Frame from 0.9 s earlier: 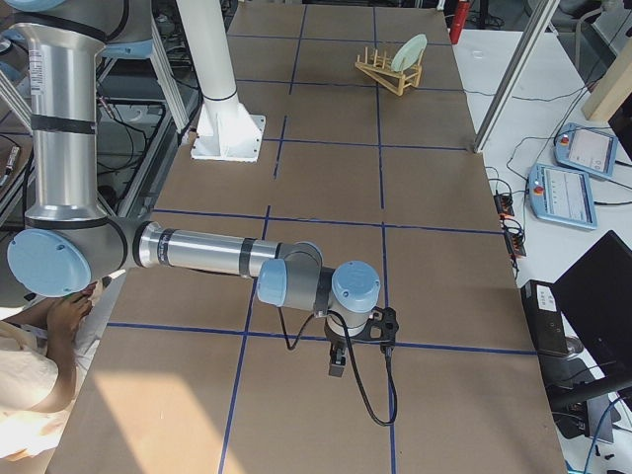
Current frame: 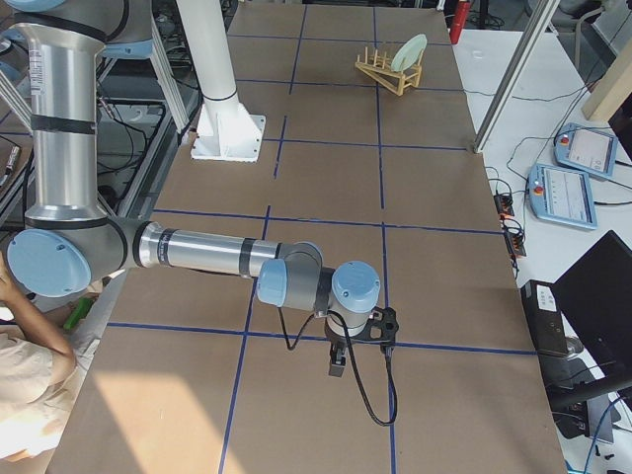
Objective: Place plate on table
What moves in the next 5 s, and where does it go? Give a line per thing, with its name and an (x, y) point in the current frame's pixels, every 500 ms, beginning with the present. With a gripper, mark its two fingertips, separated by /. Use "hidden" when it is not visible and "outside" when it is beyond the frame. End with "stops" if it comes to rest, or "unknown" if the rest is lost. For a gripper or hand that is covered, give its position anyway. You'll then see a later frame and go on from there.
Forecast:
pale green plate: (409, 53) (409, 53) (409, 53) (409, 53) (409, 53) (410, 47) (411, 41) (411, 33) (404, 33) (385, 47) (358, 71)
right gripper: outside outside outside (408, 33)/(424, 26) (411, 40)/(425, 33) (415, 33)/(426, 29) (419, 25)/(426, 24) (423, 18)/(427, 19) (418, 22)/(421, 21) (399, 44)/(401, 44) (369, 75)/(372, 78)

